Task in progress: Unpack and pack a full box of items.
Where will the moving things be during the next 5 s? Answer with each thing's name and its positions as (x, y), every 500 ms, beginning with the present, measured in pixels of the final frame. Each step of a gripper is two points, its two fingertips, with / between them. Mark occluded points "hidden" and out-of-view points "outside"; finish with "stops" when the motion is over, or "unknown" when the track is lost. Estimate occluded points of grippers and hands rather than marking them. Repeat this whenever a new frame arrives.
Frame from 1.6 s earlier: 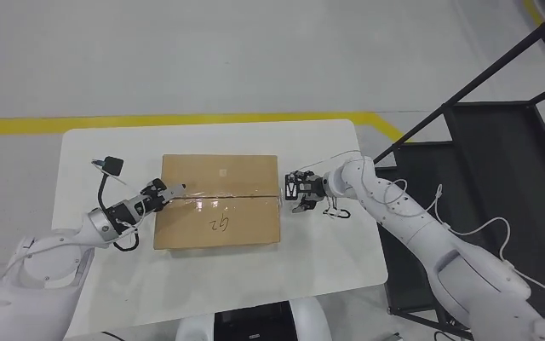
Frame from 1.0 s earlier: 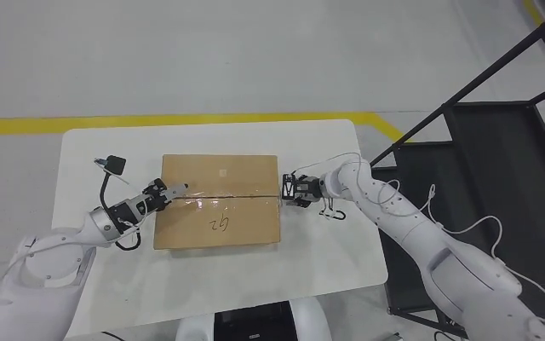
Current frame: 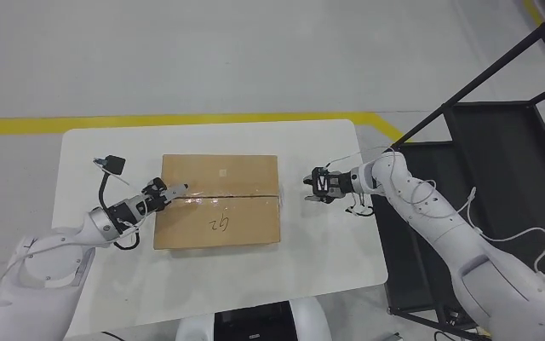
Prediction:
brown cardboard box: (218, 201) (211, 203) (202, 205) (197, 205) stops
clear tape strip: (281, 199) (274, 202) (265, 207) (261, 207) stops
robot's left gripper: (168, 185)/(186, 187) (167, 184)/(182, 192) (160, 185)/(177, 188) (150, 187)/(166, 189) (159, 181)/(178, 183) (161, 183)/(181, 184) (164, 184)/(185, 186) (164, 185)/(184, 187) stops
robot's right gripper: (305, 202)/(305, 180) (298, 228)/(289, 181) (285, 242)/(264, 194) (276, 231)/(256, 184) (296, 221)/(284, 175) (278, 217)/(273, 175) (276, 229)/(265, 189) (285, 230)/(272, 201) (301, 230)/(282, 190) (283, 219)/(272, 177) (279, 228)/(266, 188)

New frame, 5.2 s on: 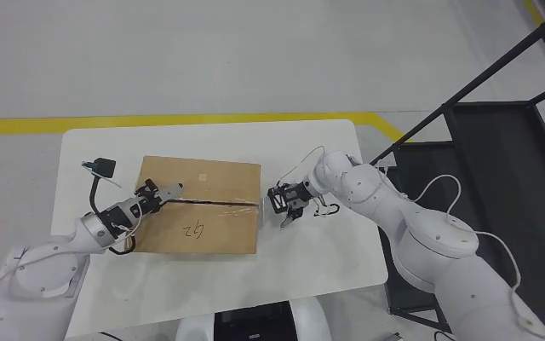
robot's left gripper: (161, 186)/(181, 187) (161, 186)/(181, 187) (160, 187)/(179, 188) (160, 187)/(181, 189) (161, 187)/(182, 188) (162, 187)/(182, 188) (161, 187)/(182, 189) (161, 187)/(182, 189) (161, 187)/(182, 189) (158, 184)/(179, 185) (150, 187)/(164, 188)
robot's right gripper: (284, 229)/(270, 193) (277, 213)/(277, 213) (280, 221)/(275, 208) (281, 227)/(265, 187) (274, 236)/(256, 197) (268, 228)/(264, 219) (268, 222)/(268, 221) stops

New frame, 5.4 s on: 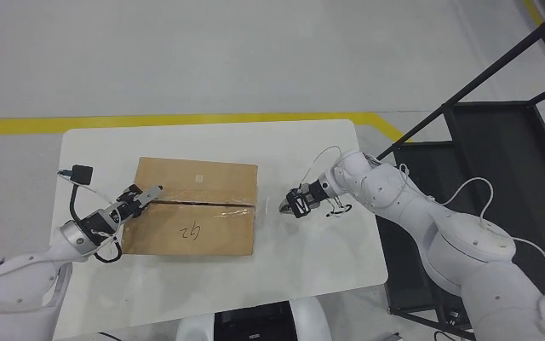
brown cardboard box: (193, 207) (193, 207) (199, 210) (203, 211) (202, 213) (199, 217) (200, 218) (224, 229) (225, 233) (220, 234) (220, 234)
clear tape strip: (268, 206) (275, 210) (280, 219) (280, 225) (272, 228) (262, 233) (260, 234) (270, 238) (268, 243) (261, 249) (247, 243)
robot's left gripper: (147, 191)/(161, 189) (148, 192)/(163, 188) (154, 192)/(172, 189) (157, 191)/(176, 187) (157, 190)/(176, 186) (125, 175)/(131, 168) (131, 179)/(145, 168) (177, 192)/(199, 186) (183, 183)/(207, 179) (157, 186)/(171, 178) (148, 189)/(159, 182)
robot's right gripper: (280, 213)/(280, 213) (289, 219)/(289, 218) (302, 232)/(302, 232) (287, 234)/(287, 234) (273, 240)/(272, 240) (262, 237)/(262, 237) (262, 237)/(262, 237) (262, 237)/(262, 237) (262, 237)/(262, 237) (256, 244)/(256, 244) (230, 232)/(230, 231)

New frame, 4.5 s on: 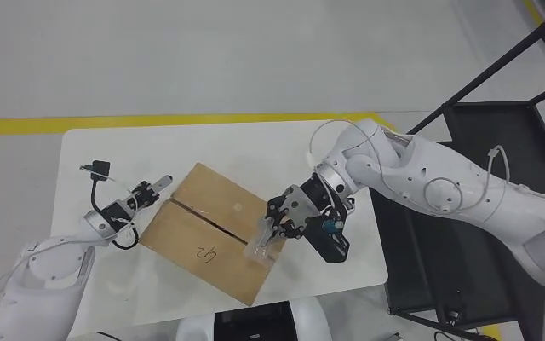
brown cardboard box: (220, 234) (220, 234) (220, 234) (220, 234) (218, 233) (217, 231) (213, 229) (210, 227) (208, 226) (208, 227) (221, 232)
clear tape strip: (261, 249) (247, 243) (240, 240) (235, 237) (232, 234) (230, 232) (227, 230) (223, 227) (221, 226) (221, 227) (234, 234)
robot's left gripper: (157, 186)/(171, 178) (148, 189)/(159, 182) (142, 194)/(152, 186) (141, 197)/(152, 189) (140, 198)/(151, 190) (141, 199)/(153, 190) (142, 198)/(153, 190) (143, 198)/(154, 190) (140, 197)/(151, 195) (144, 178)/(158, 169) (181, 176)/(201, 171)
robot's right gripper: (256, 244)/(256, 244) (230, 232)/(230, 231) (211, 221)/(210, 221) (203, 218)/(203, 218) (200, 211)/(200, 211) (201, 209)/(200, 208) (207, 226)/(179, 190) (202, 243)/(159, 193) (242, 266)/(196, 224) (277, 283)/(231, 247) (295, 288)/(249, 252)

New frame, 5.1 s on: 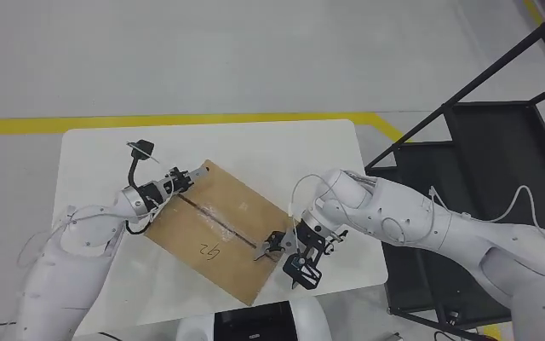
robot's left gripper: (187, 174)/(208, 170) (203, 168)/(225, 165) (167, 171)/(179, 164) (146, 172)/(156, 166) (146, 172)/(156, 166) (135, 169)/(145, 162) stops
robot's right gripper: (297, 289)/(251, 252) (303, 291)/(257, 255) (289, 282)/(242, 241) (289, 283)/(242, 241) (289, 283)/(242, 241) (280, 298)/(240, 248) (252, 291)/(221, 238) (247, 289)/(218, 234) stops

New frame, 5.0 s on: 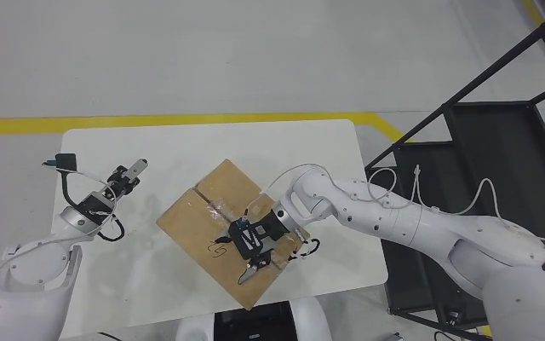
robot's right gripper: (244, 287)/(218, 238) (245, 290)/(216, 240) (261, 305)/(232, 253) (255, 279)/(232, 228) (232, 263)/(213, 213) (213, 242)/(199, 193) (206, 249)/(188, 197) (230, 285)/(204, 232) (249, 277)/(227, 228) (232, 261)/(216, 213) (214, 242)/(201, 193)

